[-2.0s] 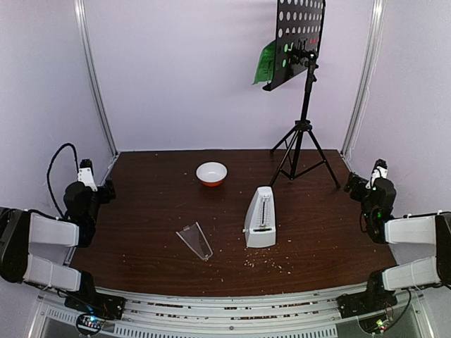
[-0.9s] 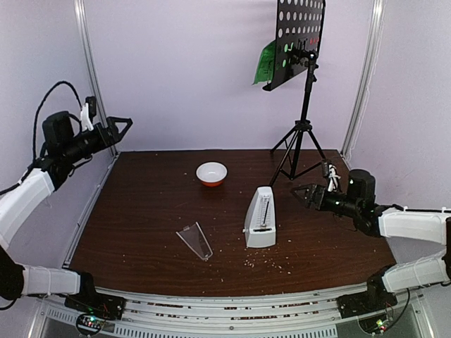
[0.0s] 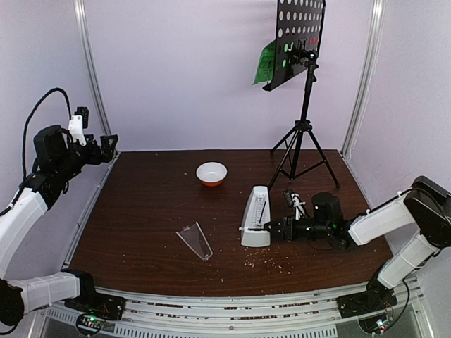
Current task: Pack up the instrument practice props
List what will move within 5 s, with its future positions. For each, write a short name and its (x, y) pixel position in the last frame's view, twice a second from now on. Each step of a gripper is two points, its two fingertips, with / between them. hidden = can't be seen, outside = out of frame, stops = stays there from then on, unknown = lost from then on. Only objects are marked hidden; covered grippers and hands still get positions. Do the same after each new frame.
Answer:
white metronome: (256, 219) (245, 220) (238, 220) stops
left gripper: (118, 138)/(116, 135) (118, 138)/(116, 135) (119, 139)/(116, 137) (131, 117)/(129, 114) (132, 129)/(130, 126) (132, 135)/(130, 133) stops
right gripper: (264, 225)/(270, 222) (248, 230)/(259, 223) (238, 225)/(252, 216) (254, 208)/(265, 205) (248, 185)/(260, 181) (242, 178)/(258, 172) (239, 185)/(257, 175) (232, 197)/(252, 184) (227, 204)/(248, 189) stops

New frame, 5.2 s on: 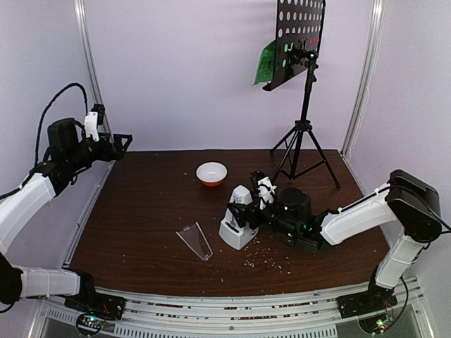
left gripper: (133, 138)/(130, 135) (133, 139)/(131, 136) (133, 139)/(131, 136) (134, 139)/(131, 136) (134, 139)/(132, 137) (134, 139)/(132, 137) (135, 141)/(134, 138) (177, 171)/(176, 169) (211, 199)/(211, 196) (229, 214)/(229, 211) (240, 222)/(239, 220)
right gripper: (227, 205)/(249, 191) (229, 207)/(250, 194) (230, 208)/(252, 196) (231, 208)/(252, 196) (231, 207)/(252, 196) (230, 205)/(252, 195) (233, 202)/(257, 191) (273, 186)/(291, 180) (288, 189)/(307, 185) (292, 192)/(311, 187) (295, 190)/(314, 186)

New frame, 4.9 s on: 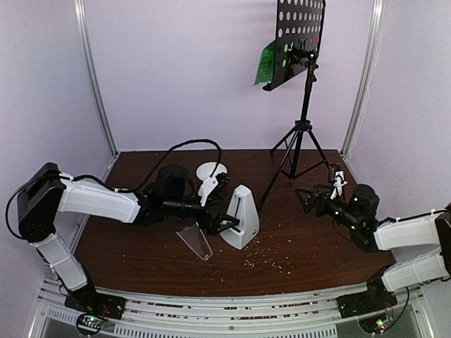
left gripper: (240, 223)/(239, 220) (242, 220)/(241, 218) (243, 219)/(242, 217) (243, 225)/(242, 223) (243, 221)/(242, 218) (243, 216)/(242, 214) (244, 214)/(243, 212) (245, 213)/(243, 210) (245, 212)/(243, 210) (241, 216)/(240, 214) (223, 210)/(221, 207)

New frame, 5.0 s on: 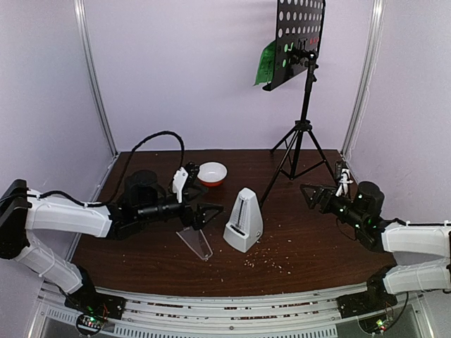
left gripper: (223, 209)/(222, 206) (215, 223)/(214, 220) (224, 228)/(223, 226) (234, 230)/(231, 226) (238, 234)/(233, 227) (239, 237)/(233, 227) (230, 235)/(224, 226) (217, 230)/(213, 225) (205, 231)/(202, 225) (196, 248)/(209, 227) (197, 248)/(214, 228)
right gripper: (300, 186)/(315, 186) (300, 195)/(308, 192) (285, 211)/(294, 206) (270, 218)/(280, 212) (265, 219)/(274, 213) (262, 222)/(271, 215) (266, 214)/(275, 208) (272, 204)/(281, 199) (281, 193)/(292, 189) (298, 191)/(314, 189) (302, 190)/(320, 189)

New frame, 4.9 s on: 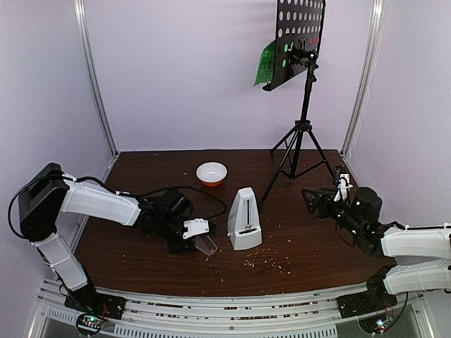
clear plastic metronome cover: (197, 239) (195, 235) (195, 234) (195, 233) (199, 195) (226, 169) (243, 170) (246, 173) (248, 173) (262, 178) (277, 192)
left gripper: (197, 249)/(214, 228) (197, 245)/(215, 227) (196, 244)/(214, 226) (195, 244)/(213, 225) (196, 206)/(205, 187) (226, 180)/(225, 176) (241, 184)/(239, 180) (245, 186)/(243, 182) (247, 186)/(245, 181) (238, 201)/(234, 185) (234, 230)/(229, 216)
right gripper: (302, 190)/(320, 189) (303, 190)/(321, 189) (304, 189)/(323, 188) (305, 189)/(323, 188) (300, 180)/(317, 178) (275, 156)/(280, 146) (260, 162)/(260, 145) (249, 169)/(253, 150) (245, 168)/(252, 152) (256, 173)/(266, 160) (270, 186)/(282, 177)

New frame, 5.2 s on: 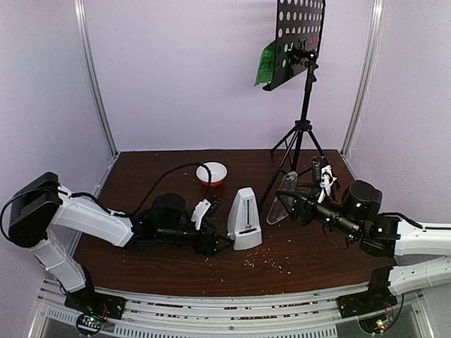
clear plastic metronome cover: (283, 199) (283, 197) (281, 199) (278, 204) (274, 208) (270, 211) (265, 214) (261, 215) (261, 215) (261, 215) (257, 214)
left gripper: (234, 243)/(229, 233) (243, 242)/(232, 229) (230, 218)/(218, 206) (197, 178)/(191, 171) (171, 147)/(170, 144) (169, 148)/(168, 145) (167, 149)/(165, 146) stops
right gripper: (276, 192)/(288, 184) (277, 190)/(289, 183) (275, 192)/(288, 187) (271, 199)/(284, 194) (266, 204)/(280, 200) (261, 208)/(276, 202) (255, 211)/(271, 205) (251, 213)/(268, 207) (250, 213)/(267, 207) stops

